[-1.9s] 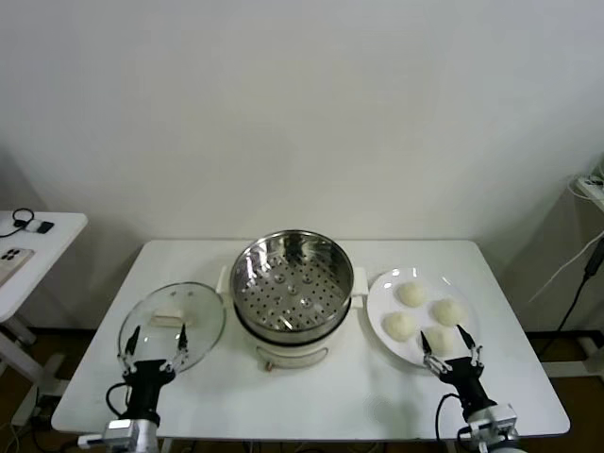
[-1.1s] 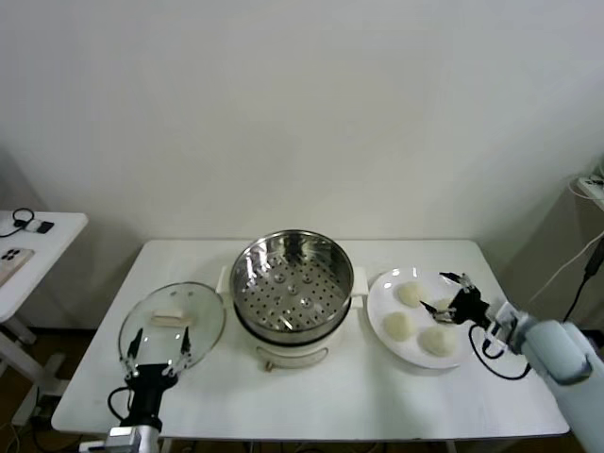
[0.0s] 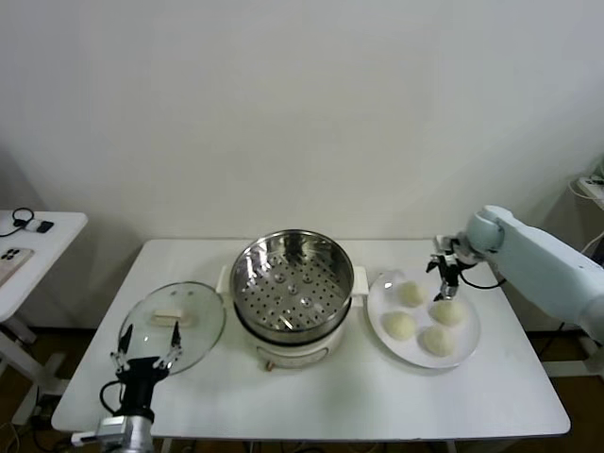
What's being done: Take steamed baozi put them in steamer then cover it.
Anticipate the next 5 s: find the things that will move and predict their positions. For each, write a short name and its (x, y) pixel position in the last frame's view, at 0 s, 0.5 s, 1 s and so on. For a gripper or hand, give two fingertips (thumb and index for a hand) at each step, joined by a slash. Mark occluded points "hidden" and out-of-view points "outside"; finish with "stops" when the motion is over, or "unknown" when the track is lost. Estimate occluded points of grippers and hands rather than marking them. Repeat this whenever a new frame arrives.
white baozi: (412, 293) (412, 293) (412, 293) (409, 290) (405, 255) (359, 242) (313, 228) (297, 257) (296, 268) stops
human hand: outside outside outside (49, 231)/(59, 235) (34, 318)/(46, 327) outside outside outside outside outside outside
robot's left gripper: (130, 330)/(173, 326) (132, 329)/(174, 325) (131, 329)/(174, 325) (131, 330)/(174, 326) (130, 334)/(174, 330) (136, 337)/(179, 334) (138, 339)/(180, 337) (134, 339)/(177, 338) (134, 342)/(177, 341) (134, 344)/(177, 343) (137, 346)/(180, 344)
robot's right gripper: (424, 275)/(430, 304) (413, 281)/(419, 309) (409, 283)/(415, 309) (407, 280)/(413, 303) (393, 239)/(405, 263) (345, 207)/(368, 228) (294, 231)/(323, 243) (279, 260)/(309, 267) (278, 268)/(311, 276) (283, 257)/(316, 265) (329, 227)/(353, 255)

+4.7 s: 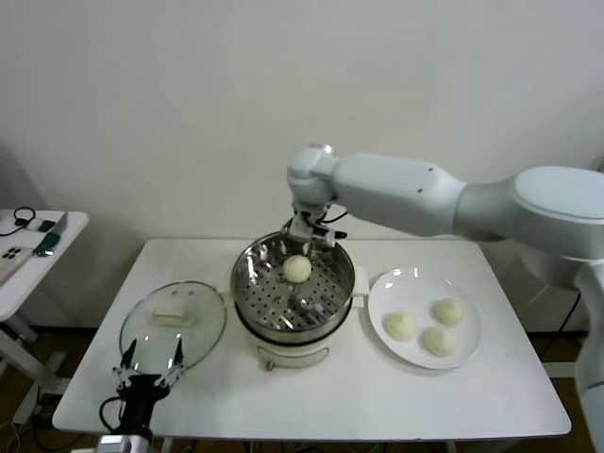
white baozi: (399, 326) (399, 326) (399, 326) (399, 326) (401, 316) (403, 304) (405, 292) (376, 254) (340, 236) (306, 261) (272, 285)
robot's left gripper: (134, 344)/(177, 343) (138, 345)/(181, 343) (137, 350)/(180, 348) (133, 355)/(175, 352) (133, 356)/(176, 353) (133, 356)/(175, 353) (135, 354)/(177, 351) (143, 354)/(185, 353) stops
robot's right gripper: (294, 242)/(327, 256) (360, 234)/(377, 267) (398, 281)/(409, 315) (399, 309)/(407, 340) (398, 312)/(405, 342) (397, 315)/(403, 341) (404, 288)/(408, 314) (387, 229)/(389, 256) (315, 227)/(317, 256) (269, 266)/(272, 294) (265, 280)/(268, 308)

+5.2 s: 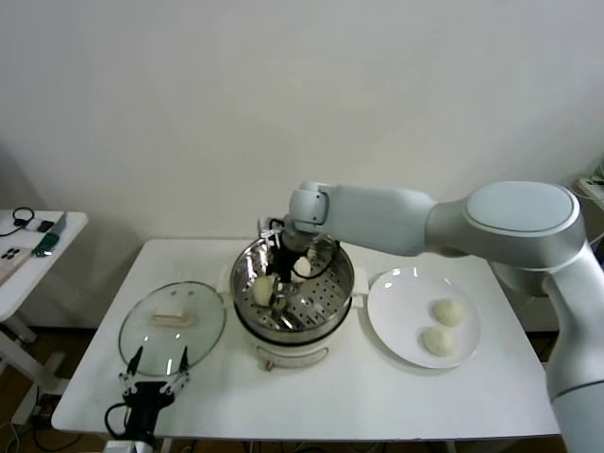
white baozi: (438, 341) (438, 341) (438, 341) (438, 341) (438, 341) (438, 341) (437, 340) (435, 328) (417, 283) (371, 260) (319, 271)
robot's right gripper: (266, 281)/(269, 309) (268, 272)/(272, 303) (330, 248)/(341, 281) (408, 276)/(421, 310) (431, 312)/(445, 346) (436, 327)/(449, 359) (431, 328)/(444, 359) (430, 325)/(441, 352) (410, 272)/(428, 298) (356, 245)/(386, 263) (297, 276)/(330, 283)

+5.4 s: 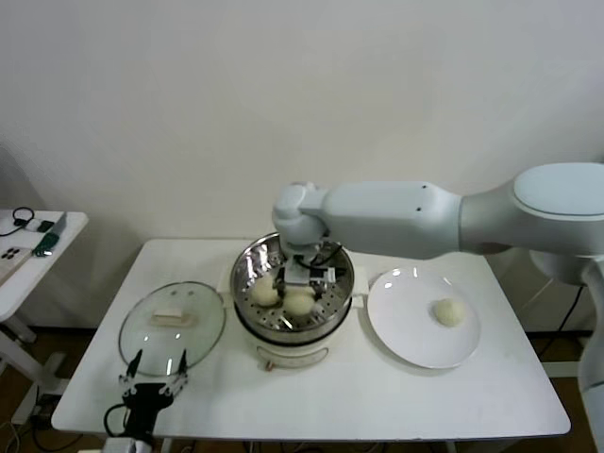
white baozi: (299, 300) (293, 312) stops
white baozi: (448, 312) (448, 312) (448, 312) (448, 312) (448, 312) (448, 312) (448, 312) (448, 312) (448, 311) (440, 291) (407, 247)
robot's left gripper: (140, 354)/(181, 353) (140, 354)/(181, 354) (139, 355)/(180, 354) (137, 350)/(179, 349) (129, 345)/(171, 342) (127, 348)/(170, 346) (127, 352)/(170, 349) (127, 352)/(170, 349) (126, 354)/(169, 351) (127, 354)/(170, 351) (136, 349)/(178, 347)
robot's right gripper: (282, 303)/(315, 307) (276, 318)/(311, 321) (274, 308)/(312, 312) (310, 262)/(344, 279) (397, 245)/(414, 277) (439, 280)/(450, 312) (448, 296)/(456, 326) (442, 297)/(449, 327) (442, 301)/(449, 328) (440, 289)/(445, 314) (405, 233)/(408, 259)

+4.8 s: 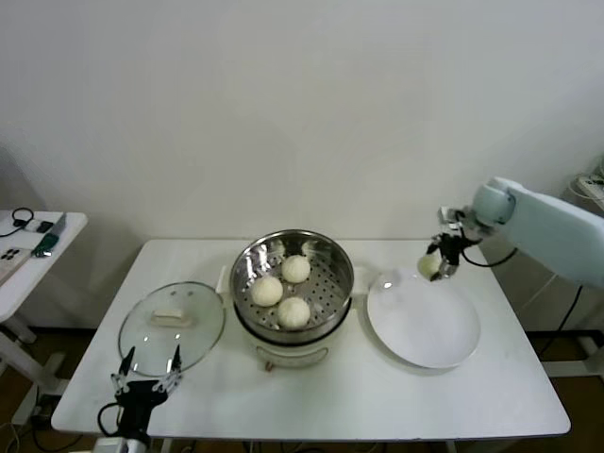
white baozi: (430, 266) (372, 219) (329, 236) (318, 271) (322, 283) stops
robot's left gripper: (131, 352)/(174, 349) (140, 344)/(182, 343) (144, 328)/(186, 331) (145, 324)/(187, 329) (147, 326)/(188, 330) (149, 326)/(190, 331) (150, 324)/(191, 330) (145, 319)/(186, 324) (144, 310)/(187, 318) (132, 305)/(174, 320) (140, 303)/(160, 327)
robot's right gripper: (425, 258)/(429, 283) (369, 212)/(371, 239) (321, 229)/(323, 257) (315, 263)/(318, 291) (318, 275)/(322, 303) (320, 274)/(325, 305) (317, 261)/(321, 293) (314, 215)/(310, 250) (362, 193)/(339, 221) (414, 220)/(383, 237) (469, 265)/(432, 273)

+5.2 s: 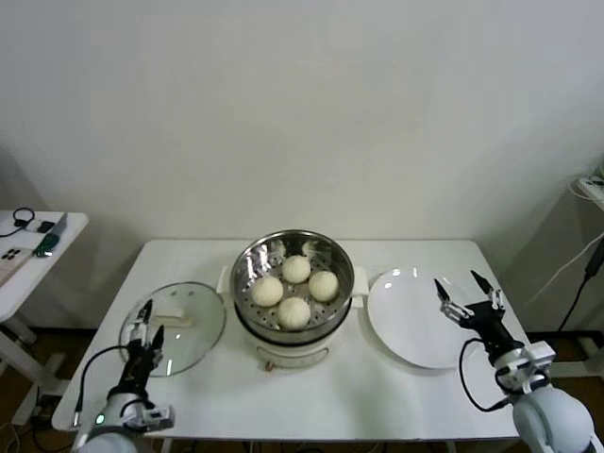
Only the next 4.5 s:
glass lid with cream handle: (173, 328) (173, 328) (173, 328) (173, 328) (169, 329) (147, 322) (128, 307) (139, 282) (193, 269) (236, 268)
robot's left gripper: (145, 304)/(159, 328) (158, 302)/(164, 326) (161, 293)/(166, 316) (164, 293)/(168, 311) (167, 301)/(168, 307) (153, 299)/(154, 301) (119, 283)/(120, 285) (116, 252)/(118, 254) (175, 236)/(177, 238) (242, 233)/(243, 236)
robot's right gripper: (475, 273)/(438, 280) (483, 288)/(445, 294) (485, 292)/(447, 298) (483, 296)/(445, 302) (485, 295)/(446, 300) (487, 290)/(449, 296) (485, 284)/(448, 291) (476, 282)/(440, 289) (462, 281)/(427, 288) (462, 279)/(427, 287)

